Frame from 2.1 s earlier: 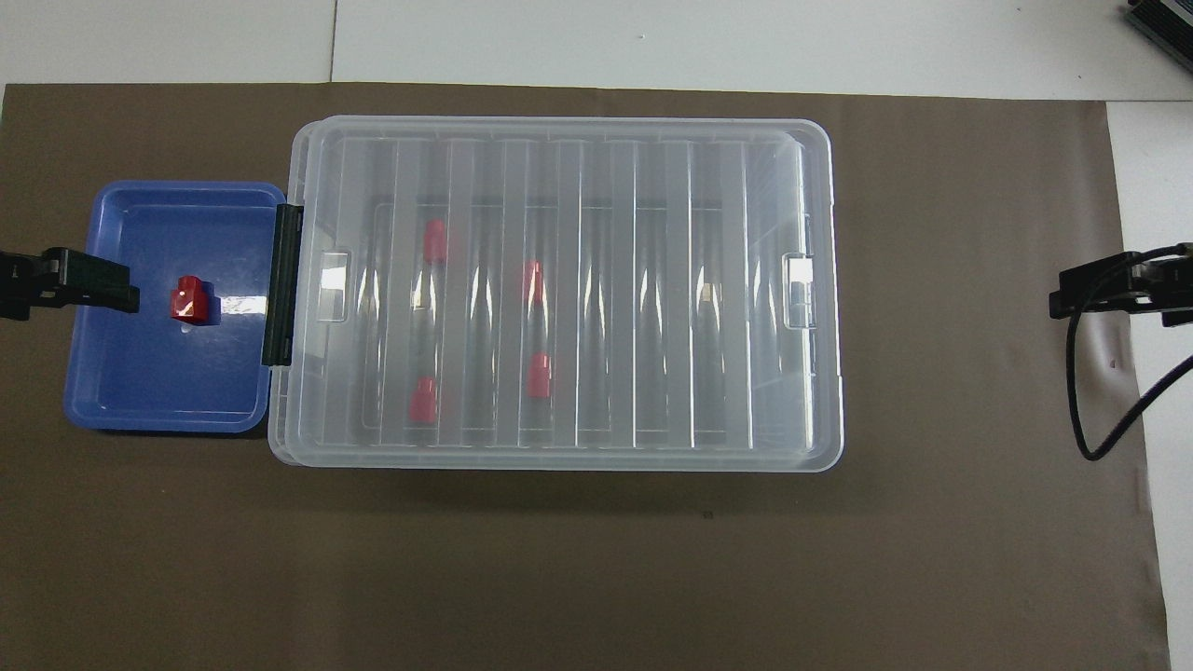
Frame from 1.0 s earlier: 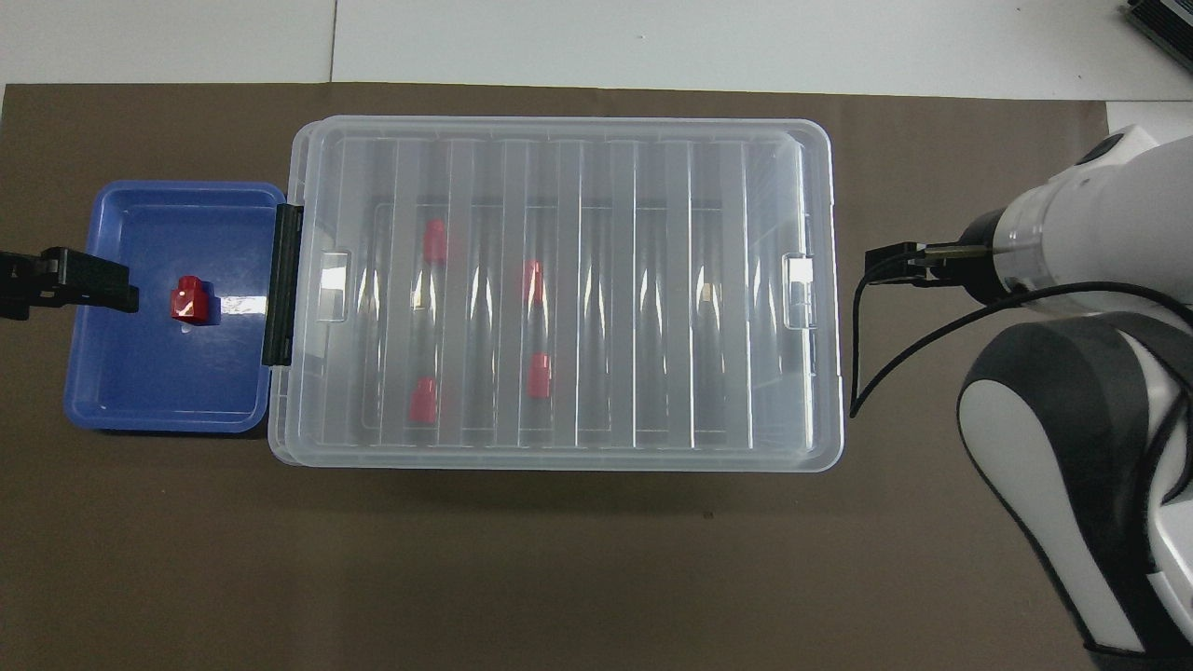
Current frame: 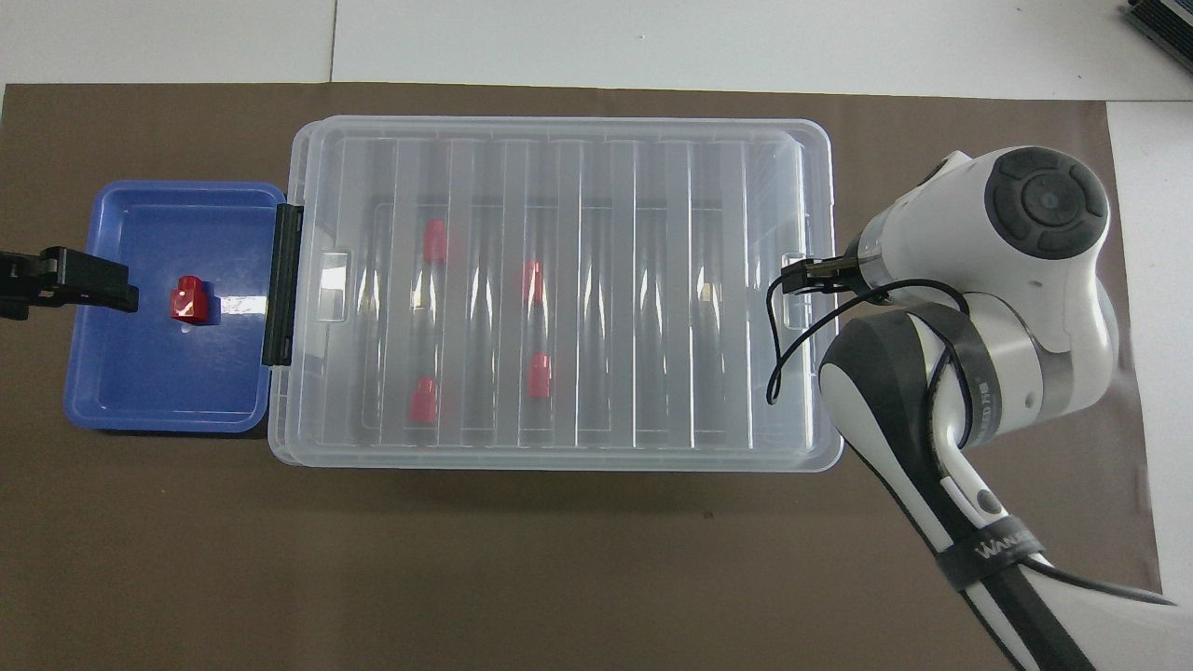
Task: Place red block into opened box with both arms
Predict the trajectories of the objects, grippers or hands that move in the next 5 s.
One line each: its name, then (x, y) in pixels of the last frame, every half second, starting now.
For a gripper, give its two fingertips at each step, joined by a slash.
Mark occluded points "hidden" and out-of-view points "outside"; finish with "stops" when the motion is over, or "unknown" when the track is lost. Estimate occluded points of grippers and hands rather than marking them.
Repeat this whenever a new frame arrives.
clear plastic lid: (565, 293) (571, 293) (590, 293) (606, 293) (638, 293) (664, 293) (696, 292) (709, 290) (716, 290) (728, 291) (736, 291)
red block: (188, 300) (188, 300) (188, 300) (188, 300) (188, 300) (188, 300) (188, 300) (187, 300) (180, 300) (152, 278) (201, 255)
robot's left gripper: (123, 297)/(19, 306) (121, 297)/(17, 306) (115, 297)/(10, 306) (94, 270)/outside (96, 264)/(3, 273) (172, 277)/(97, 285) (205, 287)/(138, 294) (201, 290)/(153, 295) (193, 293)/(168, 296) (144, 263)/(115, 269) (215, 239)/(184, 251)
robot's right gripper: (879, 278)/(802, 283) (895, 273)/(816, 282) (921, 270)/(840, 279) (935, 271)/(854, 279) (964, 272)/(883, 277) (986, 273)/(904, 279) (1025, 274)/(941, 281) (1039, 278)/(955, 285) (1047, 283)/(961, 290) (1066, 289)/(979, 296) (1073, 292)/(986, 299)

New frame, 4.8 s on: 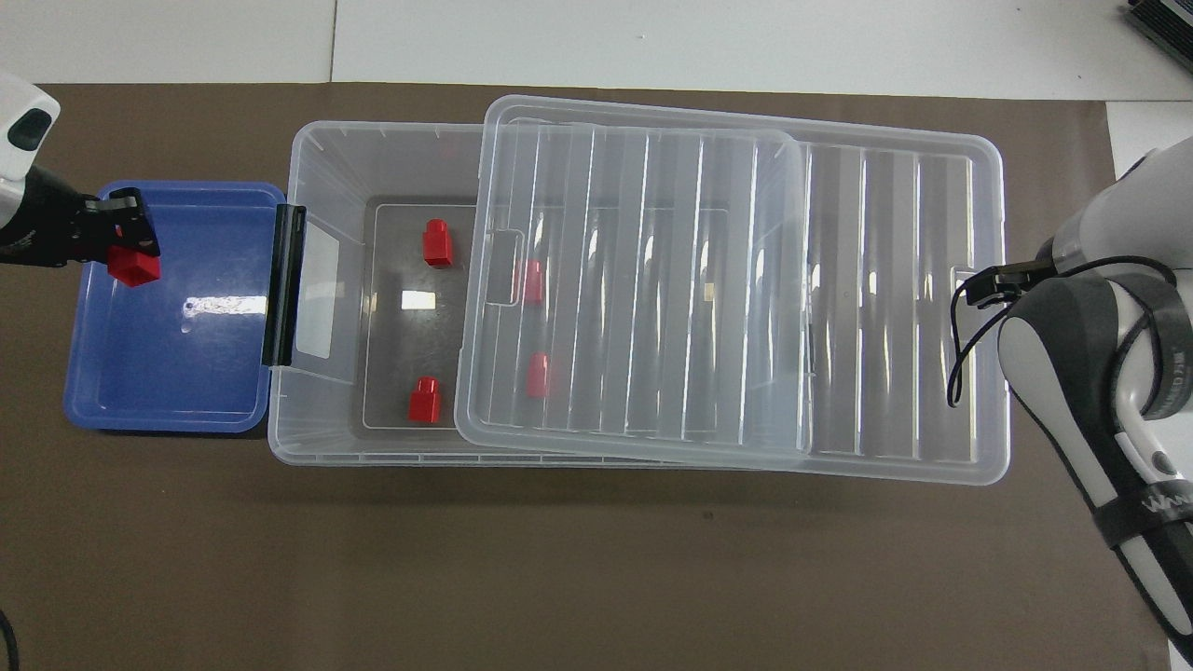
red block: (131, 257) (262, 255) (291, 270) (306, 273) (349, 279) (373, 290) (403, 302) (414, 305) stops
robot's left gripper: (143, 245)/(112, 255) (281, 240)/(253, 253) (304, 253)/(276, 266) (312, 253)/(285, 267) (356, 258)/(330, 270) (378, 270)/(353, 281) (408, 287)/(384, 295) (423, 290)/(400, 299) (425, 288)/(388, 302) (431, 281)/(367, 306) (433, 275)/(367, 306)
robot's right gripper: (1071, 291)/(984, 298) (1082, 291)/(993, 298) (1122, 287)/(1026, 283) (1144, 302)/(1045, 298) (1143, 303)/(1044, 299) (1143, 304)/(1044, 299) (1141, 305)/(1043, 300) (1139, 307)/(1041, 302) (1138, 301)/(1042, 295) stops

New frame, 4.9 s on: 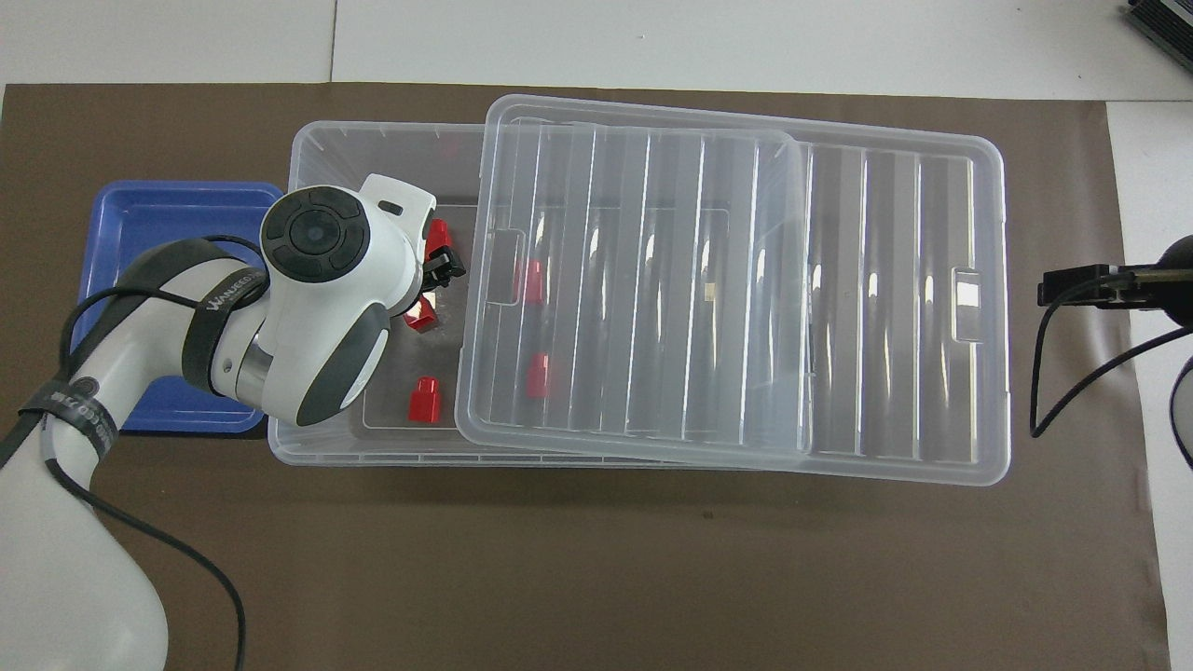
clear plastic lid: (736, 291) (736, 291) (736, 291) (736, 291) (736, 291) (736, 291) (736, 291) (731, 293) (707, 295) (658, 293) (630, 293)
robot's left gripper: (437, 276)/(371, 307) (395, 259)/(324, 297) (309, 232)/(225, 267) (155, 247)/(51, 256) (91, 302)/outside (135, 312)/(29, 325) (149, 311)/(43, 323) stops
robot's right gripper: (1141, 298)/(1046, 294) (1141, 298)/(1047, 294) (1154, 292)/(1060, 290) (1159, 278)/(1099, 281) (1110, 261)/(1110, 261) (1067, 208)/(1066, 208) (1029, 189)/(1028, 189) (1001, 171)/(1000, 171) (958, 154)/(958, 154) (917, 147)/(917, 147) (887, 147)/(887, 147)

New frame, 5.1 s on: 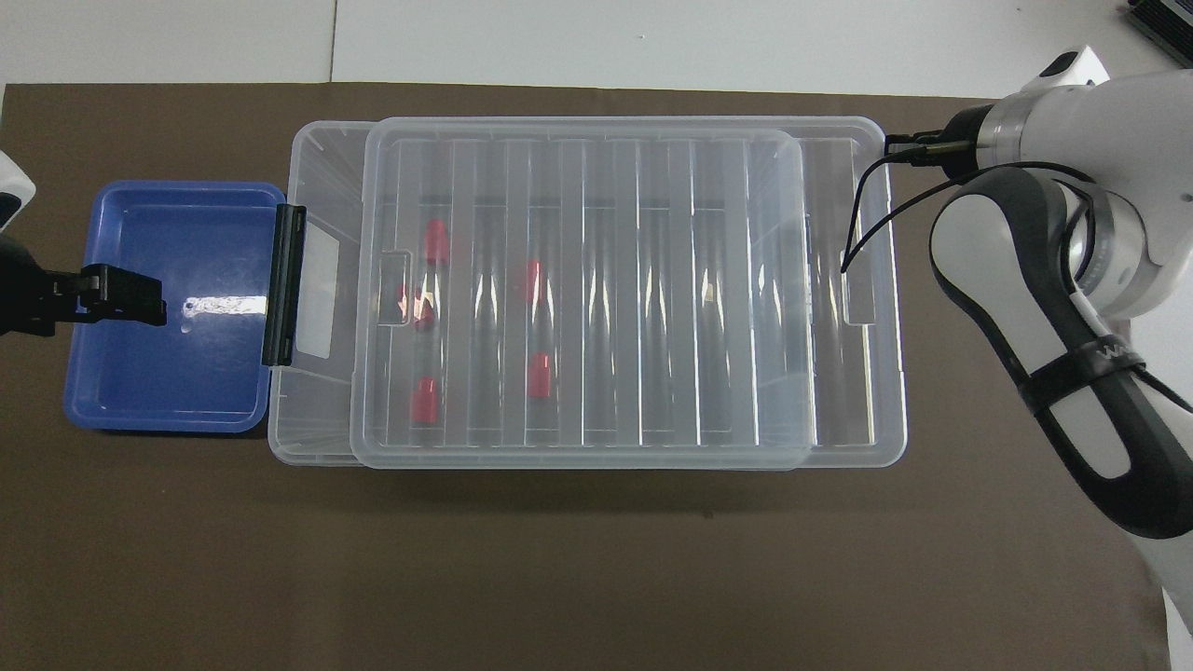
clear plastic lid: (626, 293) (622, 293) (601, 294) (576, 295) (568, 295) stops
robot's right gripper: (887, 152)/(886, 152) (885, 166)/(884, 166) (869, 170)/(869, 170) (837, 175)/(836, 175) (833, 175)/(833, 175) (831, 176)/(830, 176) (831, 176)/(830, 176) (831, 176)/(830, 176) (834, 179)/(833, 179) (980, 199)/(931, 201) (1090, 268)/(993, 260)

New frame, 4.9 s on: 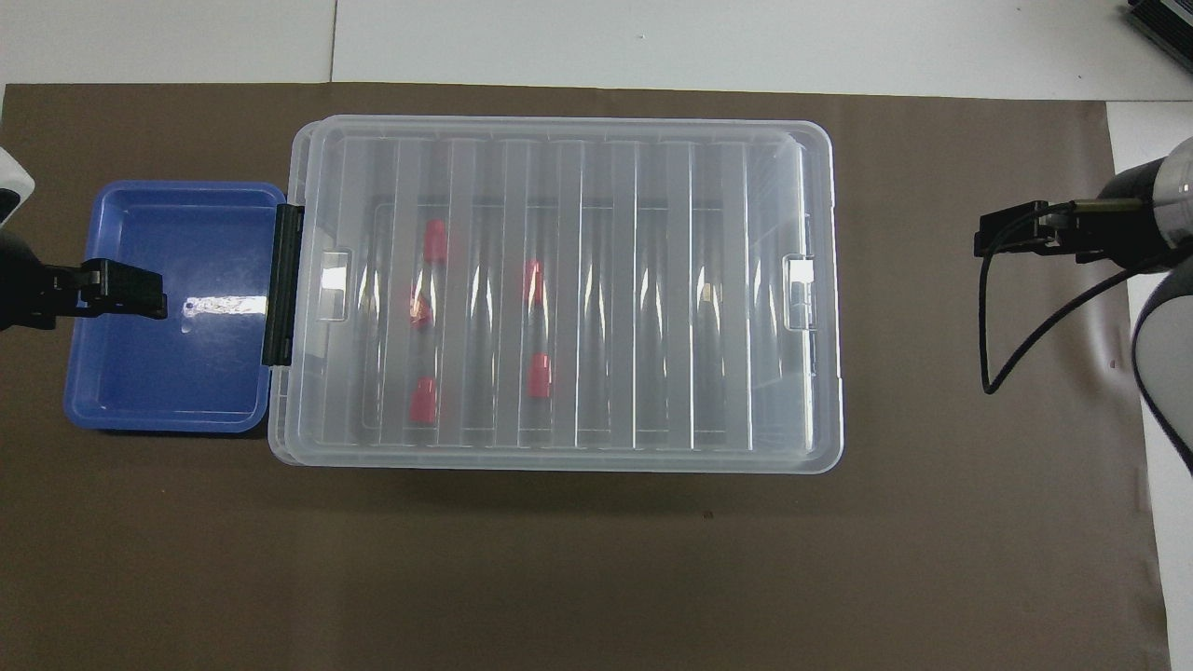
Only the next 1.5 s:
robot's right gripper: (1077, 250)/(983, 244) (1138, 329)/(1034, 314) (1146, 336)/(1044, 318) (1135, 336)/(1031, 321)

